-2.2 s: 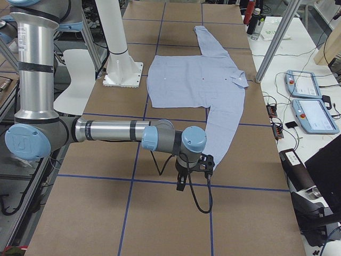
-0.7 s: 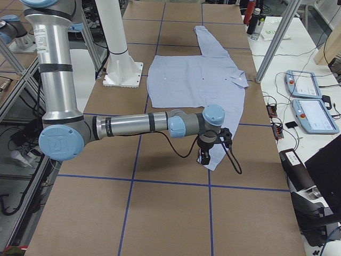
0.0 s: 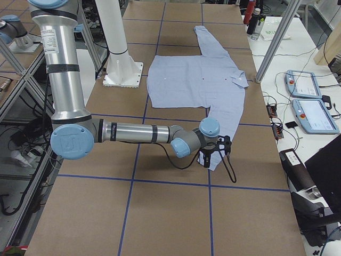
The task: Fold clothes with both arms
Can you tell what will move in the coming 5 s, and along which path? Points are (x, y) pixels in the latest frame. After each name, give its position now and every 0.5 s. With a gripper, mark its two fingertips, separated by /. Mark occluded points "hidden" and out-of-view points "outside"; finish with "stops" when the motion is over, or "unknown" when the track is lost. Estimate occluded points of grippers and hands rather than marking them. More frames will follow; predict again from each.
robot's right gripper: (205, 149)/(205, 164) (201, 147)/(202, 162) (200, 150)/(200, 165) (199, 155)/(199, 169) (200, 157)/(200, 169) (202, 157)/(202, 168) (202, 158)/(202, 167) (202, 160)/(202, 167) (202, 160)/(201, 167) (201, 161)/(201, 167) (203, 163)/(203, 163)

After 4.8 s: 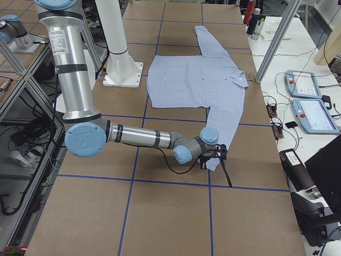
light blue long-sleeved shirt: (203, 84) (203, 83) (203, 83) (203, 83) (201, 81) (200, 79) stops
robot's left gripper: outside outside outside outside outside outside outside/(204, 2) outside/(204, 2) outside/(205, 2) outside/(205, 2) (207, 3)/(205, 7)
robot's right gripper: (202, 164)/(202, 164) (204, 161)/(204, 161) (210, 146)/(210, 146) (221, 109)/(221, 109) (221, 75)/(221, 75) (220, 58)/(220, 58) (221, 48)/(221, 49) (217, 51)/(217, 51) (213, 56)/(213, 56) (209, 57)/(210, 60) (208, 50)/(210, 59)

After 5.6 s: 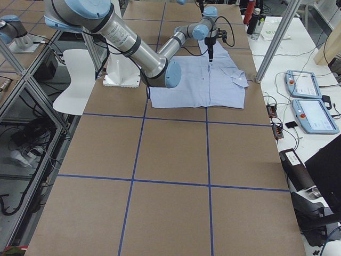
robot's left gripper: (202, 12)/(203, 16) (200, 20)/(201, 24) (199, 25)/(200, 28) (198, 26)/(199, 29) (198, 26)/(199, 29) (198, 27)/(198, 29) (199, 28)/(199, 28) (202, 25)/(202, 25) (211, 21)/(211, 22) (214, 26)/(214, 26) (216, 37)/(216, 37)
robot's right gripper: (210, 53)/(210, 61) (210, 61)/(211, 70) (211, 66)/(212, 75) (210, 67)/(211, 76) (209, 69)/(210, 78) (209, 69)/(210, 79) (208, 71)/(209, 81) (207, 79)/(208, 89) (206, 93)/(208, 104) (205, 100)/(208, 110) (208, 101)/(211, 113)

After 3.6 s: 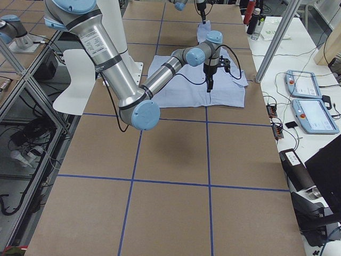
robot's left gripper: (204, 24)/(205, 24) (212, 21)/(212, 22) (214, 30)/(214, 30) (216, 38)/(216, 38) (216, 38)/(216, 38) (217, 46)/(217, 46) (210, 59)/(210, 59) (201, 76)/(201, 76) (201, 82)/(201, 82) (199, 80)/(202, 80) (199, 68)/(203, 69)
robot's right gripper: (207, 83)/(208, 93) (205, 96)/(208, 107) (206, 99)/(209, 110) (207, 102)/(211, 114) (207, 104)/(210, 117) (207, 105)/(210, 117) (207, 106)/(210, 118) (207, 107)/(210, 119) (207, 107)/(210, 119) (207, 105)/(210, 117) (202, 101)/(204, 114)

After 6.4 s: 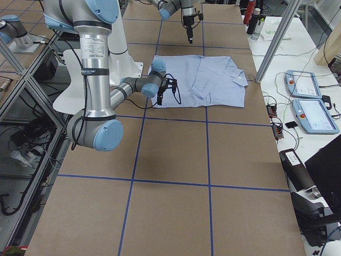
robot's left gripper: (190, 42)/(191, 44) (190, 43)/(191, 45) (190, 43)/(191, 45) (190, 43)/(191, 45) (190, 43)/(191, 45) (189, 43)/(191, 46) (182, 44)/(183, 48) (166, 52)/(168, 57) (158, 55)/(160, 61) stops
robot's right gripper: (158, 96)/(157, 106) (156, 99)/(155, 109) (156, 102)/(154, 110) (156, 104)/(155, 109) (155, 106)/(155, 106) (156, 102)/(156, 102) (157, 97)/(157, 98) (159, 95)/(159, 95) stops

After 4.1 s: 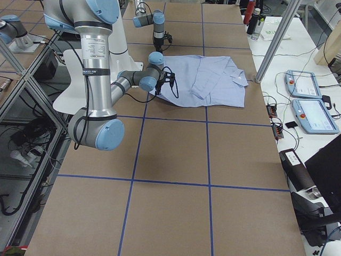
light blue long-sleeved shirt: (198, 80) (198, 80) (198, 80) (198, 80) (198, 80) (198, 80) (198, 79) (198, 79) (195, 78) (188, 78) (181, 78)
robot's left gripper: (157, 55)/(160, 61) (157, 55)/(159, 61) (157, 56)/(159, 59) (157, 55)/(158, 58) (157, 56)/(157, 58) (156, 56)/(157, 58) (157, 57)/(157, 57) (156, 53)/(156, 53) (153, 47)/(154, 47) (143, 41)/(143, 41) (146, 42)/(146, 42)
robot's right gripper: (159, 94)/(159, 94) (159, 94)/(159, 94) (160, 94)/(160, 94) (160, 94)/(160, 95) (160, 95)/(160, 95) (160, 95)/(160, 96) (160, 95)/(160, 95) (162, 93)/(162, 93) (153, 90)/(153, 90) (140, 85)/(140, 85) (149, 83)/(149, 84)

